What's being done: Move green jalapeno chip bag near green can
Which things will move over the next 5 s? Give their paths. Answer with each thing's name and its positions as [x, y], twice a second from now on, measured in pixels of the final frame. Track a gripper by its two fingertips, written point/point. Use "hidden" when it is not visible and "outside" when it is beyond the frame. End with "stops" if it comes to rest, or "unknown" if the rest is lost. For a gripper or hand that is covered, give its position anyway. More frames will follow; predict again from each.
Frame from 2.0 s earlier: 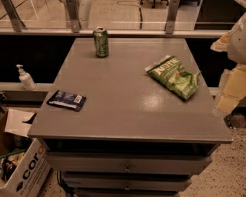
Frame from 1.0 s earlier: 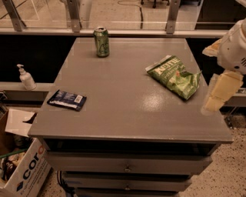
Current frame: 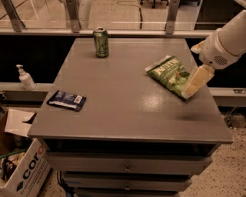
green jalapeno chip bag: [174, 77] [174, 77] [174, 77] [174, 77] [174, 76] [174, 75] [174, 75] [176, 67] [171, 60] [161, 53] [150, 51]
robot gripper: [184, 96]/[191, 49] [173, 91]/[184, 54] [166, 92]/[178, 62] [165, 88]/[174, 67] [165, 85]/[172, 70] [166, 84]/[172, 71] [166, 82]/[171, 73] [169, 73]/[173, 65] [163, 65]/[167, 58] [154, 58]/[158, 52] [144, 56]/[147, 50]

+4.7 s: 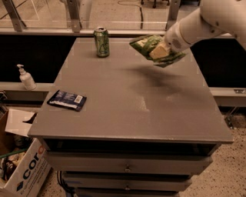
green jalapeno chip bag: [158, 51] [146, 51] [135, 51] [126, 52] [120, 55] [116, 57] [116, 57] [117, 57] [122, 53] [127, 51] [127, 51]
green soda can: [101, 42] [101, 42] [101, 42] [101, 42] [101, 42] [101, 42] [101, 42] [101, 41] [101, 39] stops
robot gripper: [151, 56]/[155, 50] [140, 56]/[144, 50] [130, 56]/[133, 50] [121, 57]/[124, 51] [115, 60]/[118, 54] [111, 62]/[115, 55] [110, 62]/[115, 55] [109, 66]/[117, 50] [112, 67]/[122, 45] [114, 68]/[126, 41] [114, 70]/[126, 40]

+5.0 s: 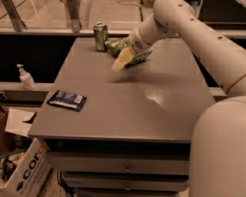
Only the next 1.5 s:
robot gripper: [114, 70]/[126, 40] [125, 69]/[139, 39] [140, 69]/[154, 40] [150, 70]/[165, 41]

